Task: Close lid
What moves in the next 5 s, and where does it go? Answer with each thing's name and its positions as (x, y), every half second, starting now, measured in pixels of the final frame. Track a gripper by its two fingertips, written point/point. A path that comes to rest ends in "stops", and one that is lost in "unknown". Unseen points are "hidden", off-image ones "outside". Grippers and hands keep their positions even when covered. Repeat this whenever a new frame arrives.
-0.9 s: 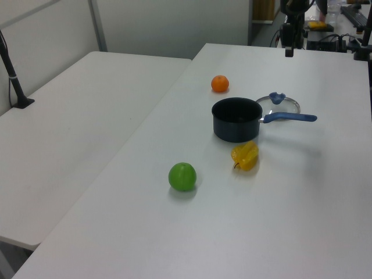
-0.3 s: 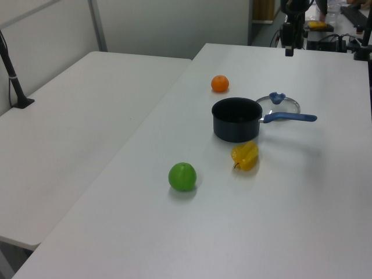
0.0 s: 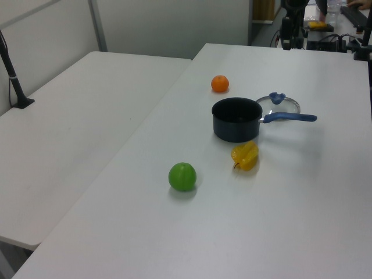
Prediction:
glass lid with blue knob: (278, 107) (278, 107) (278, 107) (278, 107) (277, 105) (273, 91) (265, 75) (254, 82) (244, 97) (239, 105) (238, 107)
gripper: (295, 37)/(287, 50) (293, 51)/(289, 63) (286, 77)/(282, 89) (280, 90)/(276, 102) (279, 94)/(277, 102) (277, 81)/(274, 89) (269, 60)/(265, 68) (255, 72)/(253, 81) (242, 90)/(241, 99) (241, 90)/(239, 100) (240, 94)/(239, 103)

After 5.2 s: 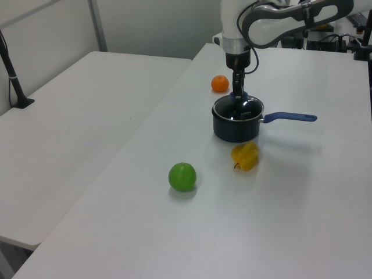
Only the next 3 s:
gripper: (240, 94)/(239, 103) (240, 94)/(239, 104) (240, 94)/(239, 104) (240, 94)/(239, 104) (239, 94)/(237, 104) (239, 90)/(236, 104) (241, 78)/(236, 92)

